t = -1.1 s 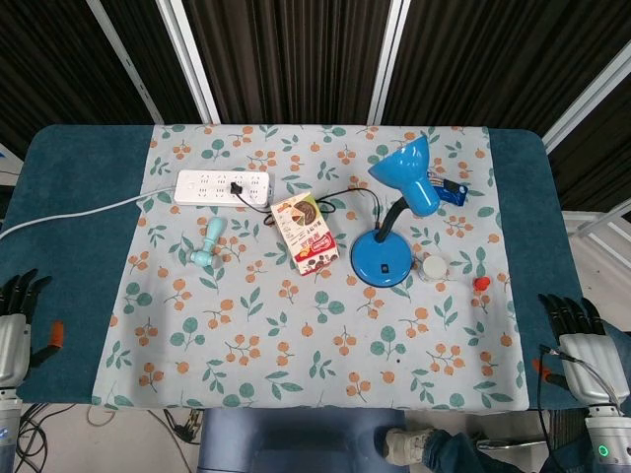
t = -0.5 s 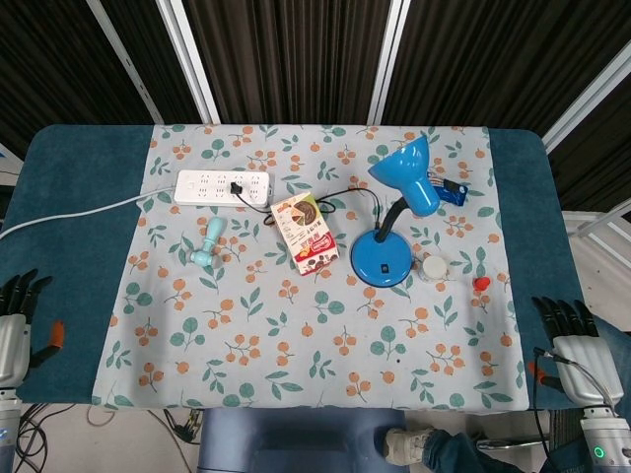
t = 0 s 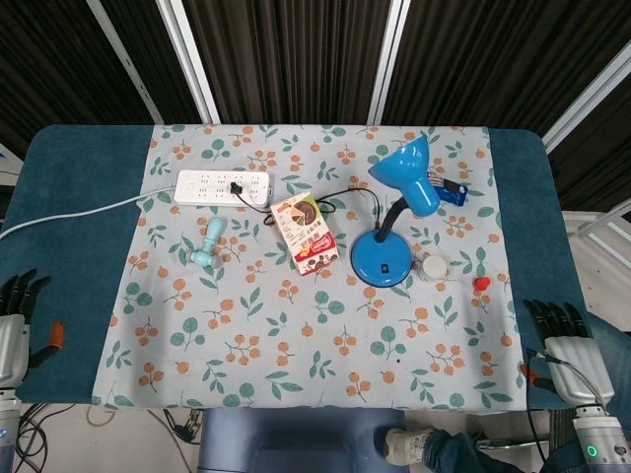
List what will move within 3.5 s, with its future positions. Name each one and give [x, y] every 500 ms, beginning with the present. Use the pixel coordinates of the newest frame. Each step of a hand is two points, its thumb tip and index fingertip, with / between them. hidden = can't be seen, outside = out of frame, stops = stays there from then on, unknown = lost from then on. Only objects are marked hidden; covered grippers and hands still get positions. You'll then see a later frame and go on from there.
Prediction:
right robot hand: [522, 366]/[525, 302] [468, 344]/[454, 284] [423, 322]/[405, 270] [405, 312]/[384, 266] [403, 312]/[384, 266] [402, 313]/[384, 267] [400, 311]/[383, 266] [425, 310]/[414, 257]

